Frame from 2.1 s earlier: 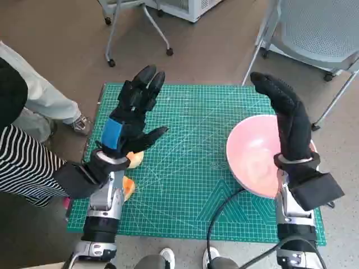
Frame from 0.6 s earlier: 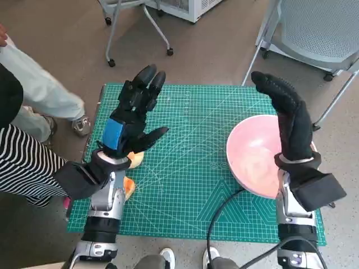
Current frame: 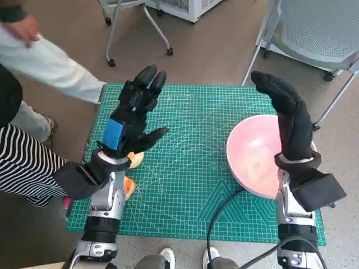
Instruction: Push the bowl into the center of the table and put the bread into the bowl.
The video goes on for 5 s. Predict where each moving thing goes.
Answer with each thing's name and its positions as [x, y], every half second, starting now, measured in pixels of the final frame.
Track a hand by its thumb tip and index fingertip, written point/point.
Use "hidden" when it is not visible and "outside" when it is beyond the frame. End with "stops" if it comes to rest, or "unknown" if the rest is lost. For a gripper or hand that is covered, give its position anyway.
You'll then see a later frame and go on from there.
pink bowl: [272, 157] [272, 157] [272, 157] [272, 157] [272, 157] [272, 157] [272, 157] [272, 157] [271, 157] [266, 154] [256, 148]
left robot hand: [168, 129]/[164, 72] [168, 129]/[164, 73] [168, 129]/[164, 73] [167, 129]/[164, 73] [166, 129]/[163, 73] [166, 129]/[163, 73] [164, 129]/[161, 73] [162, 129]/[159, 73] [159, 130]/[156, 73] [154, 132]/[151, 74] [149, 133]/[146, 76]
right robot hand: [302, 103]/[253, 75] [302, 103]/[253, 75] [302, 104]/[253, 76] [311, 101]/[263, 73] [350, 95]/[303, 67] [358, 104]/[340, 69] [358, 111]/[339, 87] [358, 119]/[338, 105] [352, 126]/[330, 119] [337, 130]/[312, 125] [321, 128]/[297, 123]
human hand on the left: [38, 38]/[29, 47] [82, 25]/[73, 34] outside [24, 42]/[29, 51] [48, 53]/[51, 60] [54, 49]/[57, 56] [62, 48]/[64, 54] [69, 46]/[72, 52] [70, 45]/[73, 51] [64, 47]/[67, 53] [62, 46]/[66, 52]
human hand on the right: outside outside [103, 8]/[108, 17] [105, 11]/[111, 20] [122, 13]/[128, 23] [144, 21]/[148, 29] [166, 18]/[180, 28] [189, 15]/[212, 27] [191, 17]/[216, 30] [168, 25]/[185, 37] [161, 26]/[174, 37]

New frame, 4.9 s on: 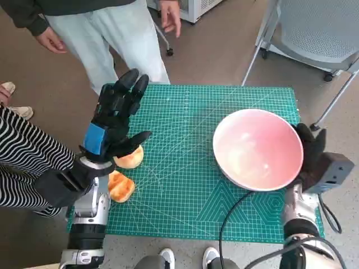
pink bowl: [258, 150] [246, 141] [232, 137] [219, 137] [215, 137] stops
left robot hand: [150, 133]/[146, 76] [146, 133]/[142, 77] [144, 135]/[138, 79] [143, 136]/[136, 79] [142, 136]/[136, 80] [144, 136]/[138, 81] [146, 134]/[140, 79] [148, 129]/[142, 74] [148, 127]/[143, 70] [117, 136]/[115, 73] [90, 152]/[94, 91]
right robot hand: [324, 130]/[300, 124] [310, 120]/[286, 115] [293, 113]/[269, 108] [276, 108]/[254, 106] [272, 106]/[249, 105] [276, 102]/[253, 100] [284, 94]/[255, 85] [293, 88]/[250, 67] [293, 99]/[243, 70] [294, 103]/[241, 72] [291, 104]/[239, 73]
human hand on the left: [62, 47]/[66, 52] [62, 45]/[67, 51] [65, 44]/[69, 49] [65, 43]/[69, 49] [65, 43]/[69, 49] [64, 44]/[68, 50] [63, 45]/[67, 50] [62, 44]/[65, 48] [59, 42]/[63, 46] [57, 41]/[61, 45] [63, 40]/[66, 43]
human hand on the right: [164, 26]/[178, 37] [150, 26]/[158, 39] [154, 23]/[162, 35] [156, 23]/[164, 34] [155, 24]/[162, 35] [153, 24]/[159, 36] [151, 24]/[157, 36] [150, 24]/[156, 36] [147, 25]/[153, 36] [146, 25]/[153, 36] [151, 25]/[157, 37]

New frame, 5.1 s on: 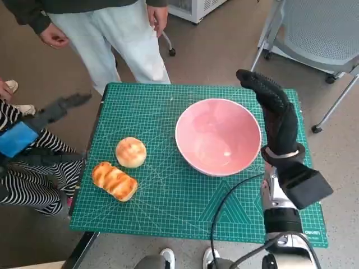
round bread bun: [128, 153] [128, 153] [128, 153] [128, 153] [128, 153] [128, 153] [130, 152] [134, 149] [139, 147] stops
left robot hand: [85, 156]/[90, 96] [91, 170]/[103, 117] [96, 184]/[115, 138] [100, 195]/[125, 153] [101, 199]/[128, 159] [100, 204]/[127, 166] [103, 205]/[129, 170] [109, 199]/[135, 167] [114, 193]/[138, 168] [109, 199]/[132, 178] [103, 198]/[130, 175]

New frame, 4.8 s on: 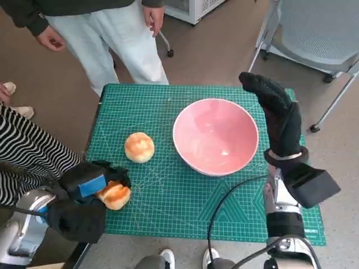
long striped bread: [108, 191] [105, 171] [121, 147] [177, 123] [214, 109] [219, 110] [216, 124] [213, 138] [215, 140] stops
left robot hand: [104, 205]/[129, 184] [103, 188]/[131, 161] [117, 166]/[147, 137] [171, 141]/[203, 115] [207, 125]/[239, 102] [212, 124]/[241, 105] [211, 129]/[241, 108] [201, 130]/[234, 100] [182, 126]/[217, 82] [163, 125]/[200, 70] [150, 136]/[185, 87]
right robot hand: [296, 103]/[241, 76] [297, 102]/[243, 76] [303, 101]/[248, 75] [312, 101]/[257, 74] [319, 102]/[262, 73] [321, 105]/[264, 74] [322, 107]/[265, 75] [322, 107]/[265, 75] [321, 106]/[265, 75] stops
human hand on the left: [62, 41]/[65, 47] [65, 40]/[68, 45] [58, 48]/[62, 53] [56, 44]/[59, 50] [56, 42]/[59, 47] stops

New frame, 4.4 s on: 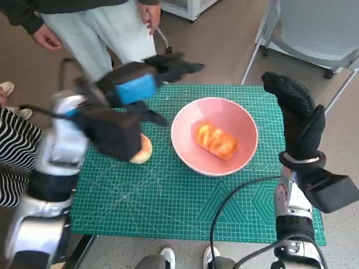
round bread bun: [139, 147] [139, 147] [139, 147] [139, 147] [139, 147] [139, 147] [140, 144] [137, 146] [135, 130] [155, 122] [180, 117]
left robot hand: [166, 123]/[203, 67] [153, 134]/[188, 84] [139, 145]/[173, 101] [126, 156]/[158, 118] [132, 157]/[158, 121] [137, 158]/[158, 125] [137, 157]/[157, 134] [135, 158]/[154, 139] [132, 144]/[151, 123] [151, 136]/[172, 115] [175, 132]/[199, 110]

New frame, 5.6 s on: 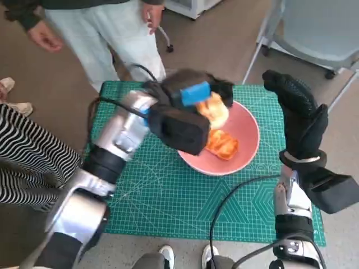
round bread bun: [211, 111] [211, 120] [215, 127] stops
left robot hand: [204, 126]/[231, 104] [204, 134]/[230, 115] [205, 136]/[235, 107] [206, 131]/[237, 91] [197, 107]/[216, 46] [177, 96]/[182, 24] [159, 99]/[163, 27] [162, 104]/[167, 34] [168, 107]/[172, 38] [172, 109]/[173, 38] [172, 110]/[174, 39]
right robot hand: [324, 105]/[265, 74] [327, 110]/[270, 77] [329, 110]/[271, 77] [329, 108]/[271, 76] [336, 102]/[275, 69] [339, 93]/[274, 56] [335, 86]/[269, 48] [327, 82]/[260, 44] [326, 81]/[260, 44] [327, 80]/[261, 43] [330, 80]/[263, 42]
human hand on the left: [58, 43]/[61, 48] outside outside [20, 46]/[19, 55] outside outside outside outside outside outside outside
human hand on the right: [145, 21]/[151, 33] [142, 32]/[148, 43] [151, 38]/[154, 47] [154, 39]/[158, 49] outside outside outside outside outside outside outside

